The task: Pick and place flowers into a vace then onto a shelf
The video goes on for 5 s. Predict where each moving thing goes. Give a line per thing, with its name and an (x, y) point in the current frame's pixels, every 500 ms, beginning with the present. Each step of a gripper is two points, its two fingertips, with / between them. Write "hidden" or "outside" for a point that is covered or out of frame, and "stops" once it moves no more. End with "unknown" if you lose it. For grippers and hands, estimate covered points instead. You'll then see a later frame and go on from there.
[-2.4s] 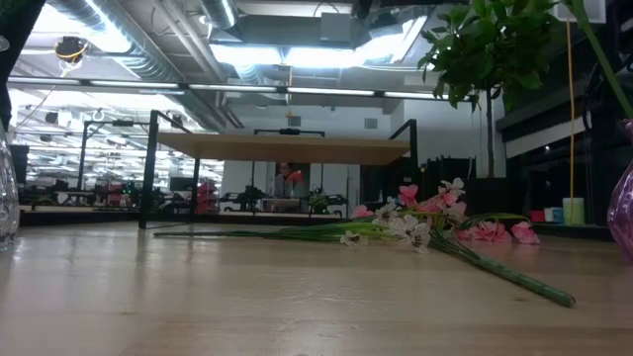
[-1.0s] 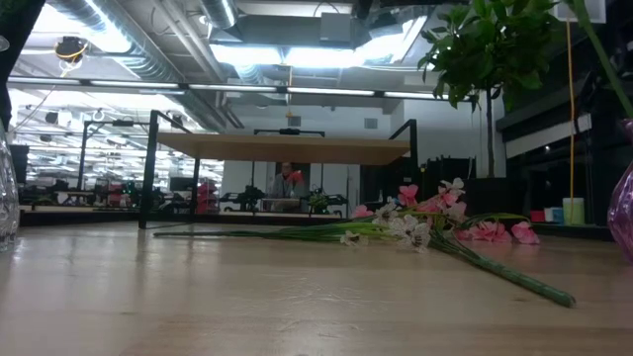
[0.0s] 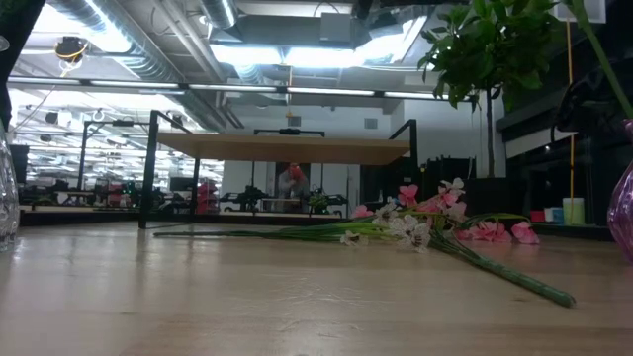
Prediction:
robot's left gripper: outside outside outside outside outside outside (423, 40)/(424, 39) (353, 101)/(359, 95) (345, 152)/(346, 150) (299, 195)/(298, 194) (278, 234)/(276, 237)
robot's right gripper: outside outside outside outside outside/(592, 93) outside/(555, 12) outside outside outside (532, 5)/(526, 20) (532, 6)/(526, 21)

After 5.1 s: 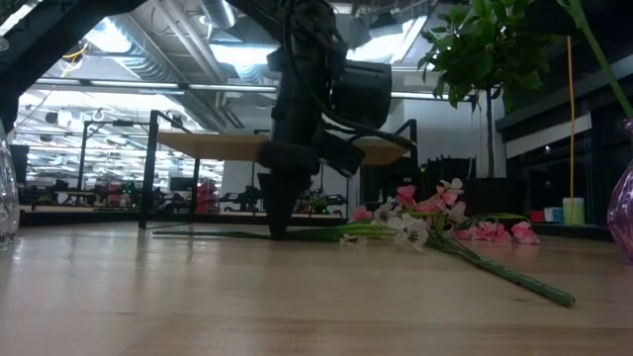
white flower bunch: (340, 229) (336, 228) (334, 204) (342, 152) (347, 84) (328, 39) (298, 16) (251, 41) (226, 54) hidden hidden
pink flower bunch: (463, 238) (462, 238) (454, 237) (449, 234) stops
robot's left gripper: (276, 239)/(274, 242) (271, 249)/(271, 250) (265, 219)/(265, 219) (286, 147)/(286, 147) (310, 93)/(310, 93) (304, 42)/(304, 42) outside (268, 12)/(268, 12) outside outside outside

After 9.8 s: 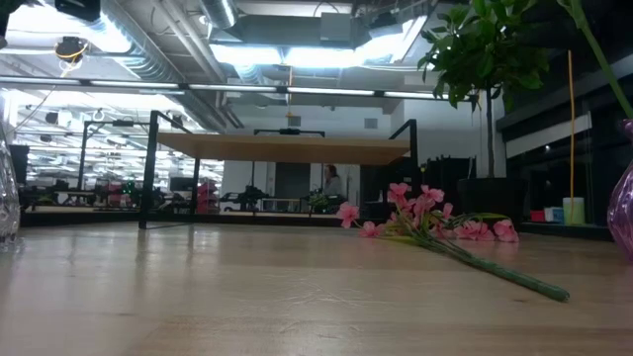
robot's left gripper: outside outside outside outside (3, 17)/outside (6, 36)/outside (5, 60)/outside (15, 83)/outside (8, 107)/outside outside outside

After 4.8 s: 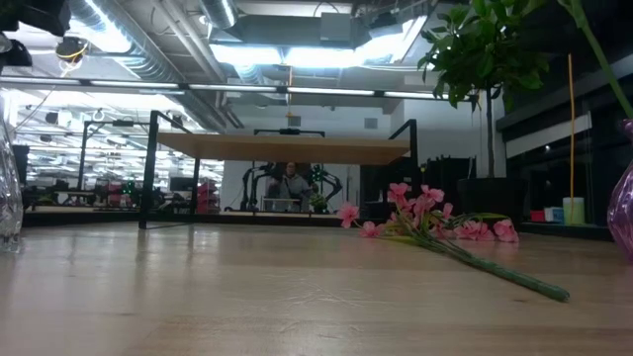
robot's left gripper: outside outside (41, 36)/(33, 25) (124, 7)/(122, 0) outside (133, 3)/outside (102, 14)/(97, 6) (26, 26)/(17, 18) (34, 14)/(24, 5) (51, 28)/(43, 22) (116, 25)/(116, 25)
robot's right gripper: (526, 20)/(523, 41) (526, 20)/(523, 41) (526, 20)/(523, 41) (526, 20)/(523, 42) (524, 28)/(522, 48) (523, 39)/(521, 56) stops

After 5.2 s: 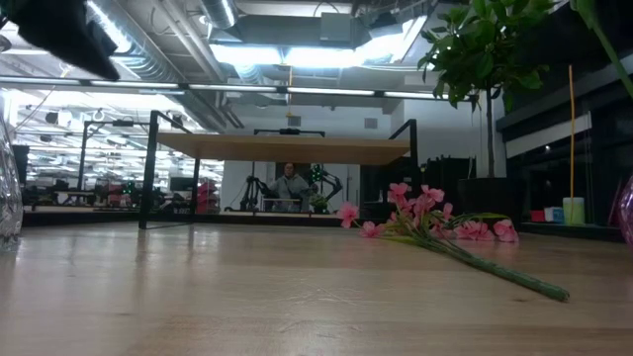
white flower bunch: hidden hidden hidden hidden hidden hidden hidden (5, 20) (14, 25) (103, 22) (178, 42)
clear glass vase: (6, 183) (6, 183) (6, 183) (6, 183) (6, 183) (6, 183) (6, 182) (9, 179) (17, 170) (114, 142) (178, 157)
robot's left gripper: (118, 79)/(118, 79) (61, 92)/(61, 92) outside outside outside outside outside (13, 110)/outside (36, 88)/outside (132, 78)/(117, 72) (202, 114)/(201, 111)

